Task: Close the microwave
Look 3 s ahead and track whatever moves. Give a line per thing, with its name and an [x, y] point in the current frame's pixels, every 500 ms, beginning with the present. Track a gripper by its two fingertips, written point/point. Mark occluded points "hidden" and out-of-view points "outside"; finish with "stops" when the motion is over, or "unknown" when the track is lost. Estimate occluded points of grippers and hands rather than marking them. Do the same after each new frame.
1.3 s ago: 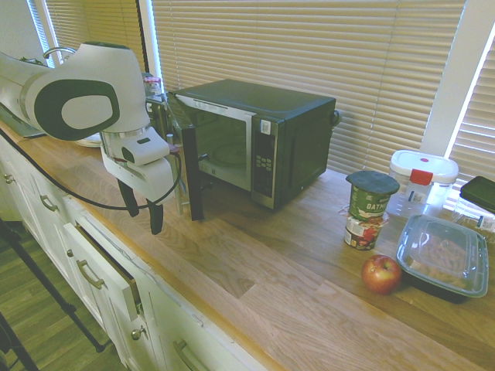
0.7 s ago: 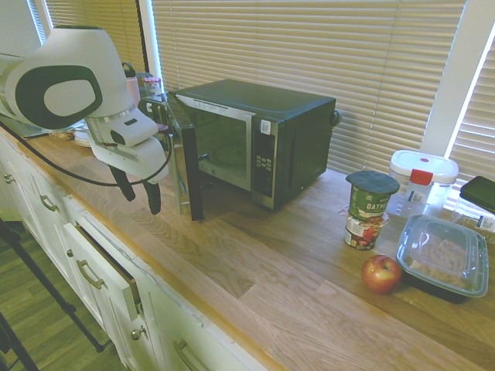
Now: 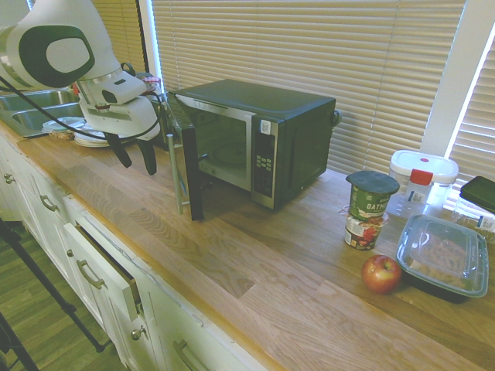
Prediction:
black microwave door: [182, 152] [192, 151] [201, 149] [206, 147] stops
gripper: [157, 168]/[135, 163] [187, 149]/[166, 143] [215, 145]/[196, 139] [227, 136]/[207, 130] [219, 146]/[200, 139] [191, 172]/[170, 163] [181, 195]/[159, 184]

